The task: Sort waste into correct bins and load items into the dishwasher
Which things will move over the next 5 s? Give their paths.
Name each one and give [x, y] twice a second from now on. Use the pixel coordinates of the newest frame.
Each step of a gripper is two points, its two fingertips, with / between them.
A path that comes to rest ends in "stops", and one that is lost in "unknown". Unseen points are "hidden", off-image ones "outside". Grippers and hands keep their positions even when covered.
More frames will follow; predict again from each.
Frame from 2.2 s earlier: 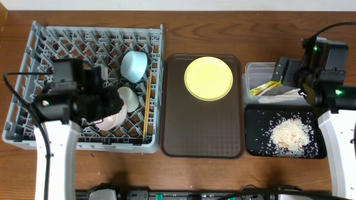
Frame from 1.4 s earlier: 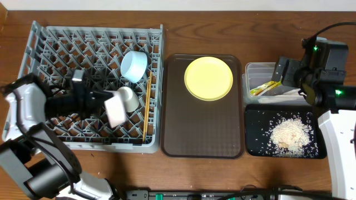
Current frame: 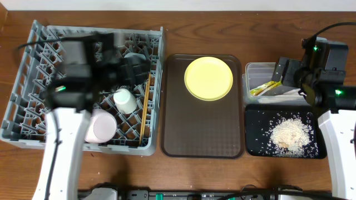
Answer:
yellow plate: [209, 78] [209, 78] [205, 82] [200, 87] [200, 86] [199, 86] [187, 72] [166, 55] [155, 62] [149, 70] [152, 73]
robot's left gripper: [135, 64]/[154, 63] [205, 63]/[224, 69] [203, 86]/[207, 88] [188, 98]/[193, 100] [219, 85]/[229, 89] [220, 95]/[223, 97] [222, 80]/[222, 80] [160, 47]/[161, 47] [151, 51]/[151, 51] [143, 56]/[149, 50] [136, 58]/[148, 47]

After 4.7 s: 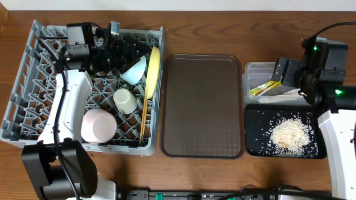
robot's left gripper: [139, 57]/[149, 47] [136, 58]/[148, 47] [136, 59]/[149, 47] [135, 59]/[148, 47] [135, 59]/[148, 47] [135, 59]/[148, 47] [129, 63]/[144, 51] [58, 130]/[95, 123] [71, 115]/[103, 109] [88, 110]/[115, 105] [96, 116]/[122, 111]
robot's right gripper: [277, 64]/[309, 70] [277, 64]/[309, 70] [289, 56]/[325, 61] [295, 103]/[338, 106] [267, 111]/[299, 111] [264, 113]/[295, 113] stops

